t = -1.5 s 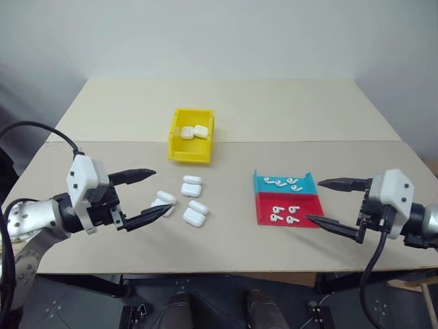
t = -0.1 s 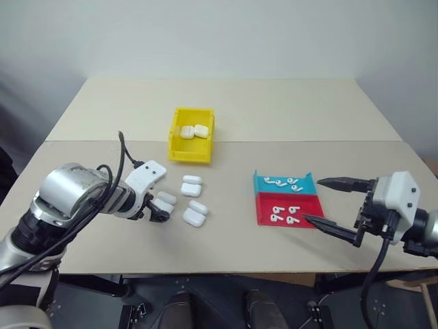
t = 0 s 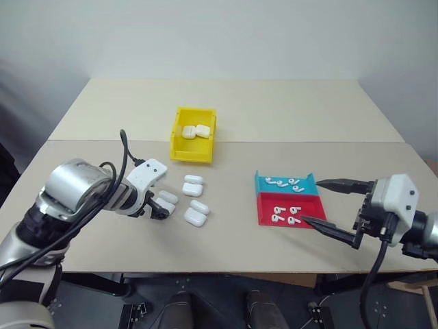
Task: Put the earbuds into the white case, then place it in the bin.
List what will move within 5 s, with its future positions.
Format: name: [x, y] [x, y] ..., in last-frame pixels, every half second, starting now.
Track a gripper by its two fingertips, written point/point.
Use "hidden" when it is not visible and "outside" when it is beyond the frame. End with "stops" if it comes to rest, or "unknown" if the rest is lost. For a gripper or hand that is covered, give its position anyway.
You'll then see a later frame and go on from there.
white earbud case: [164, 204] [164, 204] [164, 204] [146, 188] [206, 155] [232, 171] [242, 178] [242, 176] stops
white earbud: [292, 220] [292, 220] [292, 220] [292, 220] [292, 220] [292, 220] [292, 220] [292, 220] [292, 220] hidden [280, 170]
left gripper: [156, 196]/[168, 215] [157, 197]/[170, 214] [158, 199]/[172, 212] [138, 183]/[158, 199] [201, 150]/[222, 169] [230, 157]/[246, 195] [245, 164]/[255, 202] [246, 161]/[257, 199] [246, 161]/[257, 199] [246, 161]/[257, 200] [249, 161]/[260, 199]
right gripper: [315, 183]/[300, 217] [314, 185]/[298, 219] [314, 186]/[297, 220] [312, 183]/[294, 216] [294, 171]/[281, 203] [289, 190]/[285, 212] [293, 206]/[290, 225] [290, 210]/[288, 224] [289, 214]/[287, 225] [286, 209]/[285, 215] [280, 165]/[278, 170]

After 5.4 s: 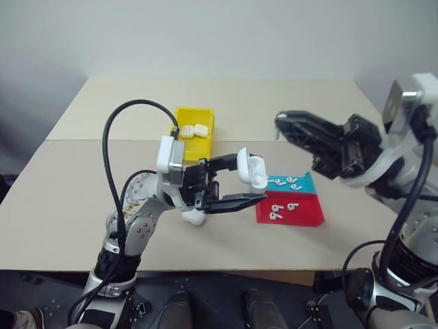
white earbud case: [253, 171] [254, 171] [253, 170] [253, 170] [249, 167] [239, 165] [233, 163] [232, 164] [234, 164] [246, 163] [257, 163]
white earbud: [279, 125] [266, 145] [262, 152] [258, 158] [251, 158] [241, 155] [235, 153] [233, 154] [236, 154] [248, 154] [259, 154]
white earbud: [281, 184] [281, 184] hidden hidden [281, 184] [281, 184] [281, 184] [280, 181] [277, 167] [273, 157] [269, 147]
left gripper: [257, 156]/[268, 196] [257, 156]/[268, 196] [256, 157]/[268, 195] [256, 157]/[268, 194] [250, 154]/[263, 191] [240, 151]/[254, 187] [233, 149]/[249, 185] [232, 149]/[248, 186] [235, 149]/[250, 186] [247, 149]/[261, 187] [260, 149]/[272, 188]
right gripper: [279, 114]/[275, 121] [264, 135]/[261, 143] [262, 137]/[256, 153] [260, 140]/[252, 163] [269, 140]/[260, 161] [276, 164]/[270, 176] [276, 178]/[272, 186] [276, 176]/[274, 181] [277, 162]/[275, 169] [274, 151]/[271, 159] [272, 140]/[268, 149]

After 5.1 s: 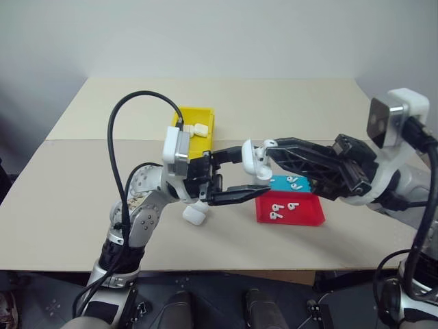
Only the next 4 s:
white earbud case: [257, 163] [257, 164] [259, 165] [263, 166] [266, 169] [268, 170] [268, 160] [205, 118] [201, 128]
white earbud: [259, 154] [259, 154] [262, 155] [266, 157] [270, 162] [272, 167] hidden hidden hidden
white earbud: [268, 148] [263, 160] [266, 165] [269, 170] [272, 175] [274, 179] hidden hidden hidden
left gripper: [260, 149]/[272, 188] [259, 149]/[271, 188] [262, 151]/[273, 188] [264, 154]/[275, 189] [268, 158]/[279, 192] [270, 158]/[280, 191] [270, 146]/[279, 180] [194, 119]/[218, 123] [192, 125]/[211, 123]
right gripper: [270, 141]/[266, 151] [265, 155]/[259, 166] [262, 141]/[258, 149] [260, 124]/[258, 128] [225, 143]/[224, 145] [246, 149]/[246, 152] [267, 121]/[267, 124] [287, 145]/[287, 147] [276, 149]/[276, 152]

